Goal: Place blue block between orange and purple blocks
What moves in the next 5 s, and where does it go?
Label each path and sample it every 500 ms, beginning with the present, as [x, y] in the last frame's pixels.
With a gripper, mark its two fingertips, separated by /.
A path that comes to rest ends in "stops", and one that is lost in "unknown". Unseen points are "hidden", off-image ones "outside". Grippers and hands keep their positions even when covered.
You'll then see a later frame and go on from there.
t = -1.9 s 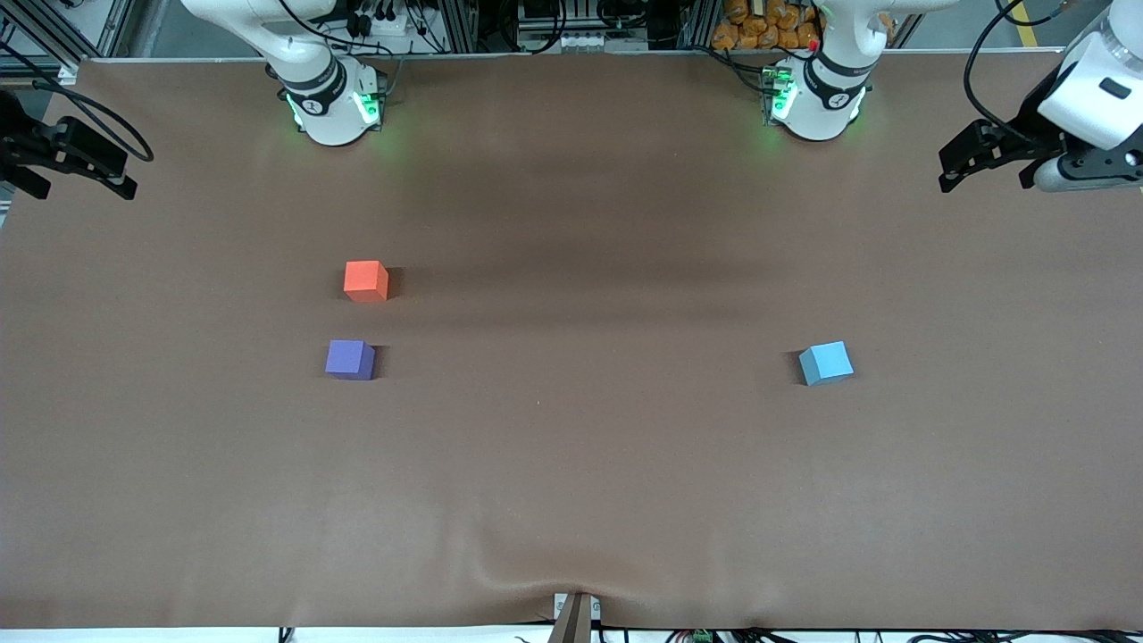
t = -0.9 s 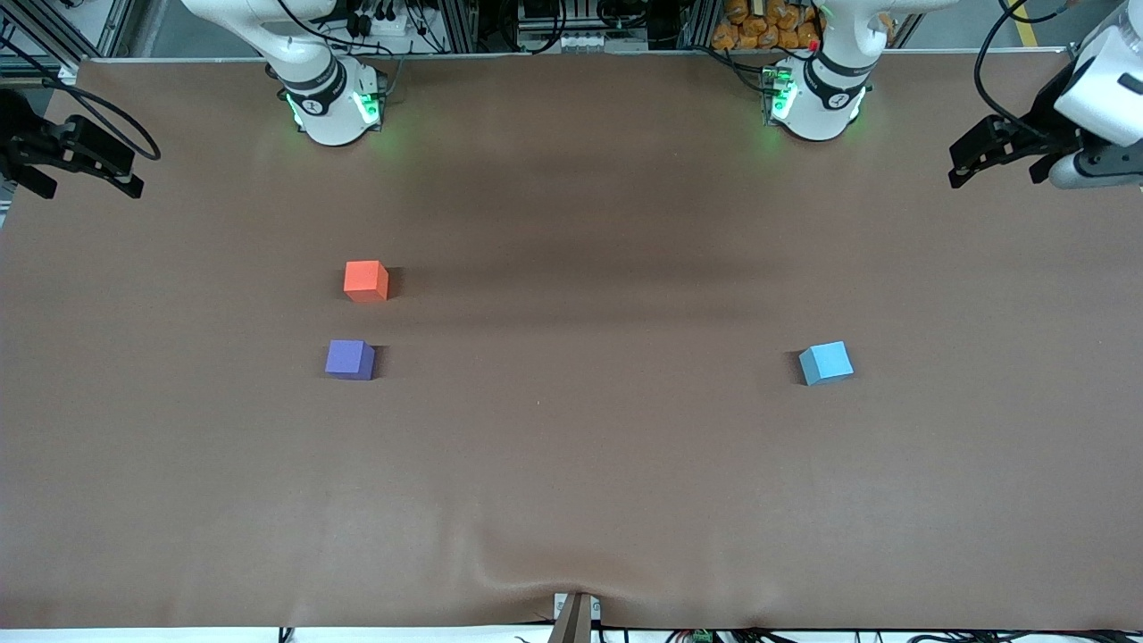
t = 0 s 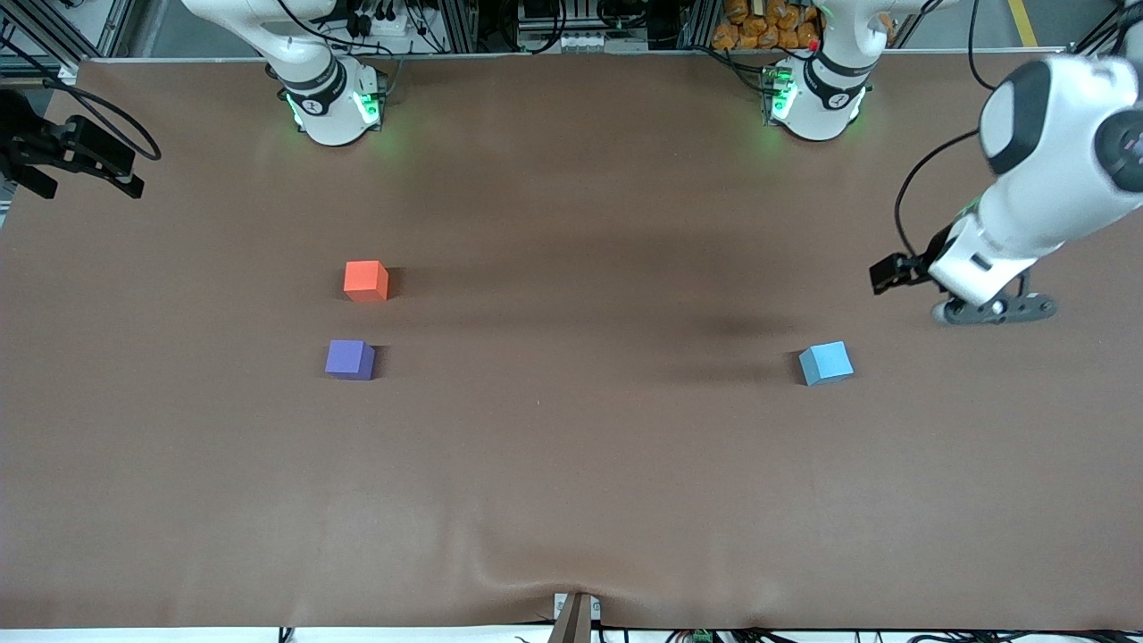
light blue block: [825, 363] [825, 363] [825, 363] [825, 363] [825, 363] [785, 359] [704, 347] hidden hidden hidden hidden
robot's left gripper: [877, 290]/[937, 287] [842, 335]/[894, 329] [819, 359]/[866, 351] [810, 364]/[855, 356] [808, 370]/[841, 364] [783, 363]/[813, 359] [683, 343]/[715, 340] [614, 335]/[646, 335] [558, 336]/[590, 338] [525, 331]/[556, 334] [498, 328]/[528, 330]

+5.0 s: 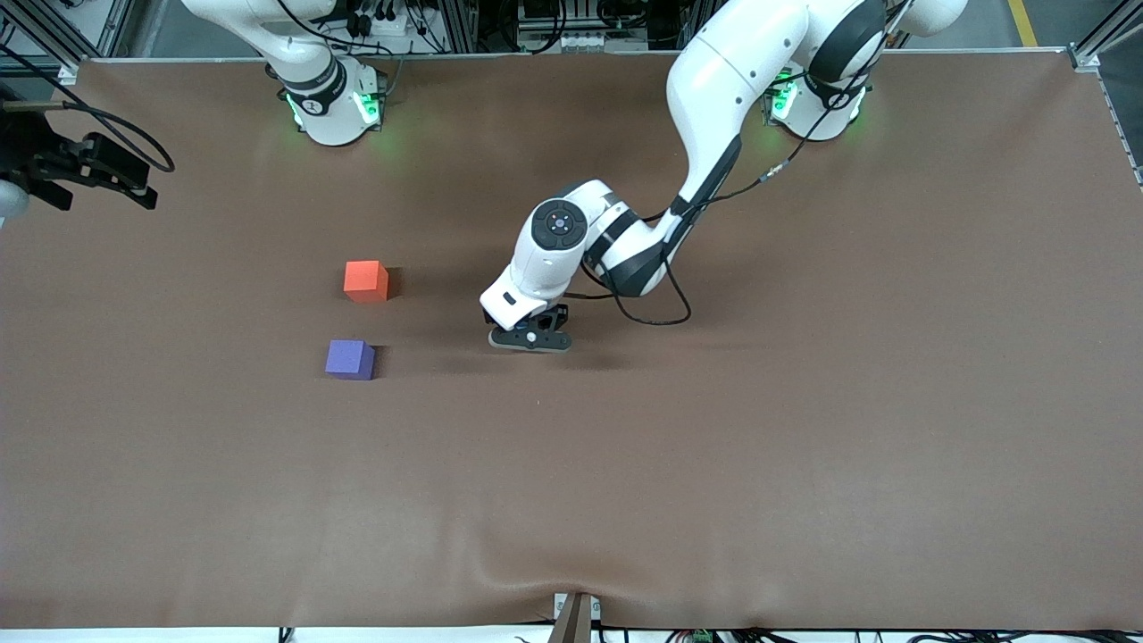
robot's left gripper: [499, 327]/[530, 330] [489, 334]/[519, 336] [480, 329]/[520, 331] [471, 322]/[521, 322] [608, 358]/[664, 336] [839, 363]/[893, 329] [914, 340]/[972, 304] [1002, 280]/[1076, 264] [985, 216]/[1063, 208] [1011, 218]/[1089, 210] [992, 232]/[1069, 225]
robot's right gripper: [74, 203]/[152, 202] [108, 224]/[183, 221] [133, 249]/[205, 246] [204, 277]/[270, 268] [279, 278]/[341, 274] [382, 282]/[440, 282] [443, 300]/[495, 303] [476, 318]/[524, 319] [475, 326]/[523, 327] [477, 328]/[524, 328] [484, 329]/[519, 330]

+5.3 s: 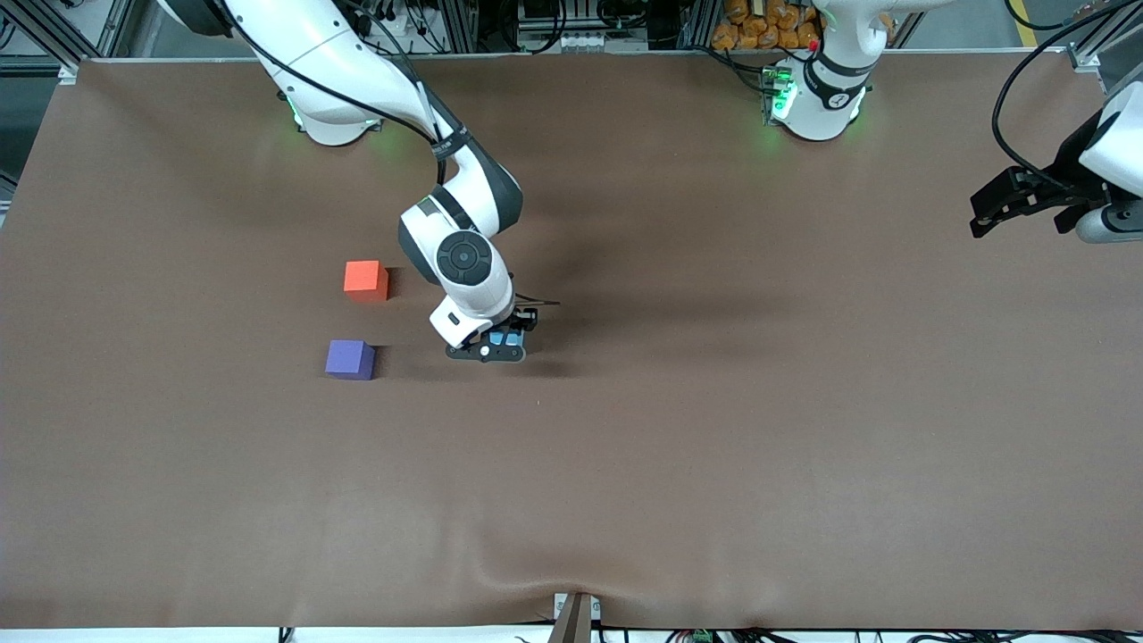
light blue block: [502, 332] [446, 328] [373, 324] [355, 322] stops
robot's left gripper: [977, 232]/[1054, 227] [964, 234]/[1043, 231] [963, 234]/[1042, 231] [949, 234]/[1028, 233] [948, 234]/[1028, 233] [950, 236]/[1028, 235] [951, 235]/[1030, 234] [950, 240]/[1028, 238] [952, 249]/[1029, 247] stops
robot's right gripper: [489, 330]/[516, 331] [440, 314]/[470, 318] [349, 309]/[381, 314] [339, 308]/[368, 311] [340, 308]/[368, 311] [340, 310]/[368, 312] [335, 310]/[362, 312] [341, 313]/[368, 314] [346, 316]/[372, 317] [340, 317]/[366, 318] [331, 309]/[375, 313]

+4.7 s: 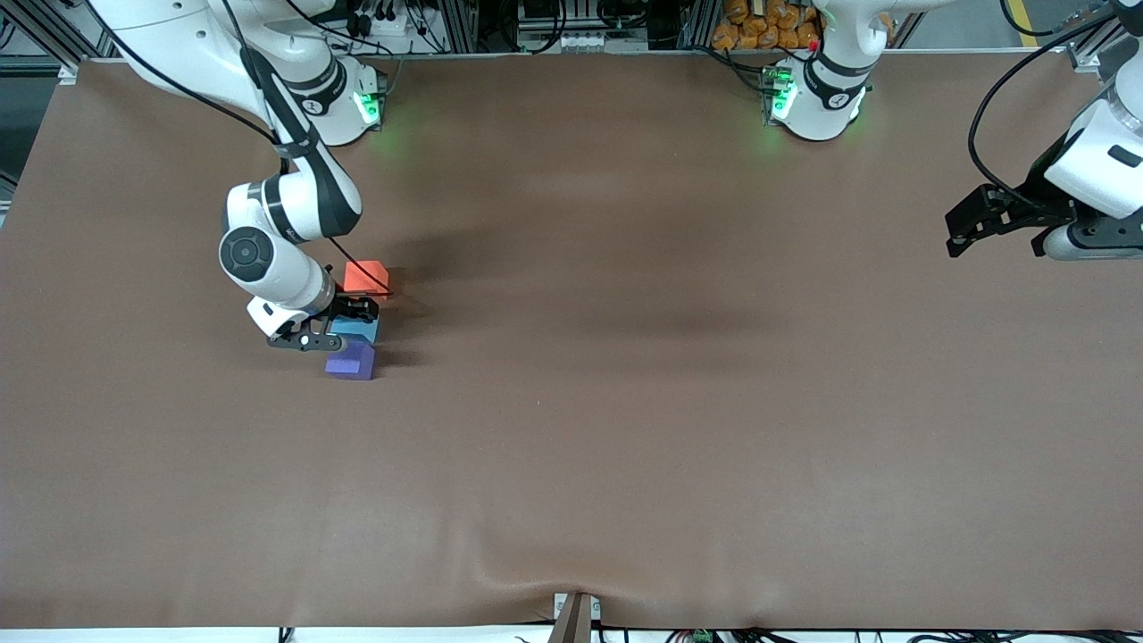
robot's left gripper: [954, 251]/[1031, 250] [952, 252]/[1029, 250] [952, 253]/[1029, 251] [949, 249]/[1026, 247] [937, 231]/[1014, 230] [939, 220]/[1017, 219] [935, 220]/[1013, 220] [931, 221]/[1007, 221] [930, 220]/[1007, 219] [944, 212]/[1023, 211] [956, 210]/[1037, 208]
robot's right gripper: [332, 316]/[367, 318] [331, 304]/[376, 309] [300, 314]/[354, 316] [205, 305]/[272, 308] [119, 220]/[194, 225] [56, 213]/[145, 213] [32, 175]/[118, 174] [21, 165]/[105, 166] stops

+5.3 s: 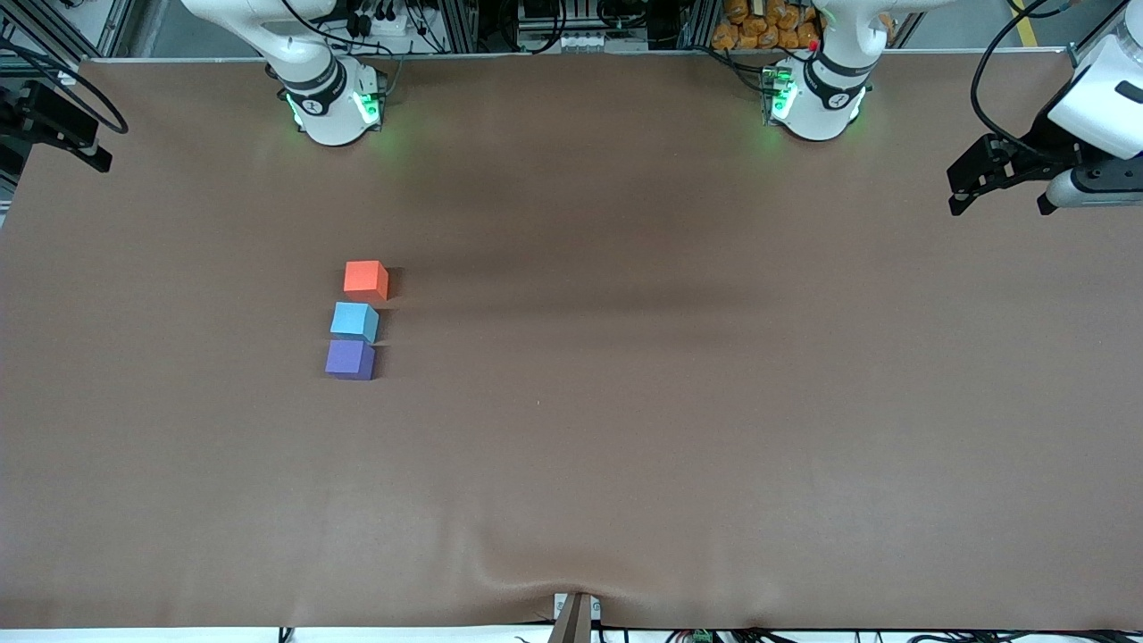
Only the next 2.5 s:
robot's right gripper: [24, 167]/[107, 165] [24, 167]/[107, 165] [62, 192]/[140, 189] [103, 228]/[174, 225] [99, 227]/[171, 224] [110, 233]/[181, 230]

